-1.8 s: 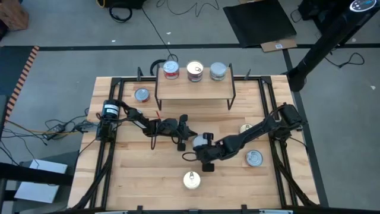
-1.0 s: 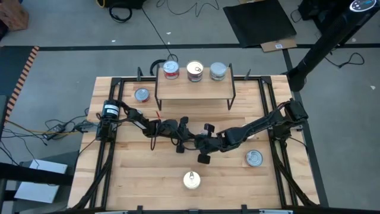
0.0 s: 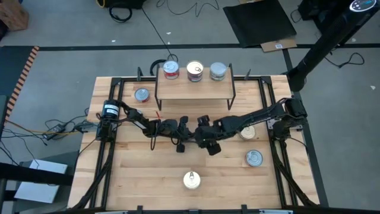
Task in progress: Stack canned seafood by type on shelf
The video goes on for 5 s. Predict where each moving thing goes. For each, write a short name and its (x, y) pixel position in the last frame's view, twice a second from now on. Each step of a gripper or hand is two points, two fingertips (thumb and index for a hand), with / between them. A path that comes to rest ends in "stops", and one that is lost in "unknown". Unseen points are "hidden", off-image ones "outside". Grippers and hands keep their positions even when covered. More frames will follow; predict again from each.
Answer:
silver can with pale green label: hidden hidden hidden hidden (199, 144) (199, 143) (199, 141) (198, 140) (193, 119) (191, 111) (190, 103)
hand on the right: outside outside (265, 8)/(268, 11) (265, 8)/(268, 11) (267, 13)/(270, 16) (270, 25)/(273, 29) (273, 37)/(275, 42) (273, 37)/(275, 42) (273, 37)/(275, 42) (270, 32)/(273, 36) (268, 27)/(271, 30)
robot's left gripper: (197, 136)/(197, 137) (197, 136)/(197, 137) (197, 135)/(197, 135) (185, 132)/(185, 132) (183, 133)/(183, 133) (192, 134)/(192, 134) (195, 135)/(195, 135) (195, 135)/(195, 135) (193, 140)/(193, 140) (193, 137)/(193, 137) (183, 129)/(183, 129)
robot's right gripper: (203, 142)/(199, 131) (203, 141)/(199, 131) (202, 139)/(201, 134) (199, 141)/(198, 135) (203, 147)/(202, 141) (203, 154)/(203, 154) (201, 151)/(201, 151) (199, 145)/(199, 145) (198, 136)/(198, 135) (200, 133)/(201, 129) (198, 132)/(204, 125)

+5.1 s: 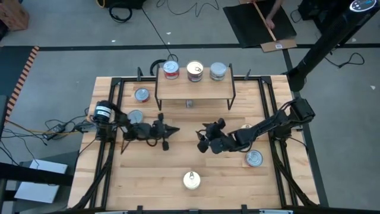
silver can with pale green label: (189, 102) (189, 101) (189, 101) hidden hidden (186, 112) (194, 113) (203, 108) (208, 98) (213, 89) (216, 85)
hand on the right: (267, 26)/(271, 29) (263, 19)/(266, 23) (258, 12)/(261, 16) (256, 9)/(259, 14) stops
robot's left gripper: (180, 128)/(180, 129) (176, 126)/(176, 126) (175, 126)/(176, 126) (176, 127)/(176, 127) (176, 127)/(176, 127) (176, 127)/(176, 127) (177, 134)/(177, 134) (178, 136)/(178, 137) stops
robot's right gripper: (196, 131)/(203, 124) (189, 120)/(199, 114) (182, 110)/(192, 107) (182, 102)/(193, 99) (185, 101)/(190, 99) (182, 110)/(187, 107) (192, 120)/(196, 117) (213, 99)/(218, 96) (214, 89)/(218, 87) (213, 88)/(218, 86) (214, 86)/(220, 83)

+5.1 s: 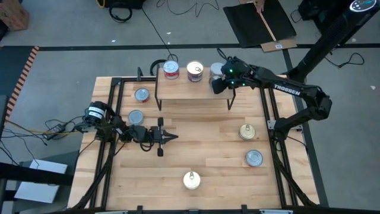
robot's left gripper: (178, 137)/(178, 137) (178, 137)/(178, 137) (178, 137)/(178, 137) (178, 137)/(178, 137) (178, 137)/(178, 137) (178, 137)/(178, 137) (178, 136)/(178, 136) (171, 133)/(171, 133) (164, 127)/(164, 128) (165, 145)/(165, 145) (175, 155)/(175, 156)
robot's right gripper: (215, 85)/(220, 83) (213, 85)/(218, 84) (216, 84)/(222, 83) (217, 83)/(226, 80) (217, 85)/(220, 83) (219, 87)/(219, 87) (218, 87)/(218, 87) (217, 96)/(217, 96) (213, 122)/(213, 122) (216, 141)/(217, 139) (234, 133)/(238, 129)

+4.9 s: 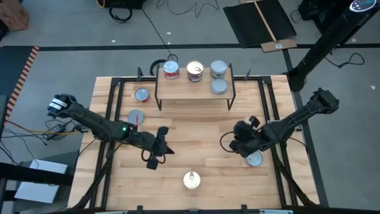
gold-lidded can with blue label: hidden hidden hidden hidden (218, 144) (211, 152) (210, 152) (209, 152) (209, 152) (208, 152) hidden
hand on the right: outside outside outside outside outside (259, 3)/(261, 7) (257, 7)/(260, 11) (257, 7)/(260, 11) (257, 7)/(260, 12) (261, 13)/(263, 17) (271, 29)/(273, 34)
robot's right gripper: (232, 132)/(235, 129) (238, 134)/(242, 130) (241, 132)/(244, 130) (229, 136)/(230, 136) (220, 139)/(220, 139) (218, 142)/(218, 142) (215, 147)/(217, 143) (212, 154)/(218, 143) (207, 156)/(216, 145) (206, 157)/(214, 146) (211, 152)/(220, 143)

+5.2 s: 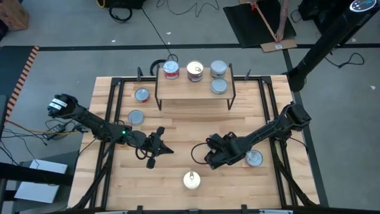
gold-lidded can with blue label: hidden hidden (211, 134) (202, 135) (200, 134) (200, 134) hidden hidden (192, 92) (192, 91) (193, 88)
hand on the right: (275, 37)/(278, 42) (274, 35)/(277, 40) (263, 17)/(267, 22) (262, 15)/(265, 20) stops
robot's right gripper: (211, 152)/(220, 142) (211, 144)/(220, 136) (215, 140)/(219, 135) (208, 137)/(209, 134) (206, 147)/(209, 139) (202, 141)/(206, 131) (201, 140)/(205, 130) (199, 139)/(202, 133) (191, 101)/(195, 96) (193, 91)/(198, 88) (194, 88)/(201, 84)

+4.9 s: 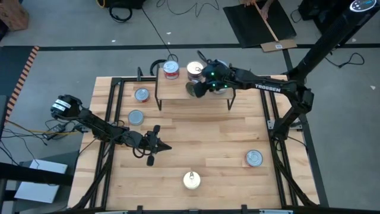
black mat: (259, 23) (259, 23) (259, 23) (259, 23) (259, 23) (259, 23) (260, 22) (261, 21) (252, 11) (243, 2) hidden
wooden ruler: (265, 21) (265, 21) (265, 21) (261, 18) (254, 13) (246, 9) hidden hidden hidden hidden hidden
hand on the right: (262, 15)/(265, 20) (262, 15)/(265, 20) (262, 15)/(265, 20) (263, 12)/(266, 17) (265, 8)/(268, 12) (267, 4)/(270, 7) outside outside outside outside outside
robot's left gripper: (172, 148)/(172, 148) (172, 148)/(172, 149) (171, 148)/(171, 149) (171, 150)/(171, 150) (171, 151)/(171, 151) (172, 146)/(172, 147) (159, 133)/(159, 134) (145, 122)/(145, 122) (140, 108)/(140, 108) (140, 106)/(140, 106) (139, 99)/(139, 101)
robot's right gripper: (194, 89)/(200, 86) (195, 84)/(204, 81) (196, 85)/(202, 83) (195, 86)/(201, 85) (195, 85)/(205, 84) (200, 85)/(208, 79) (198, 109)/(199, 109) (201, 129)/(202, 129) (204, 136)/(204, 135) stops

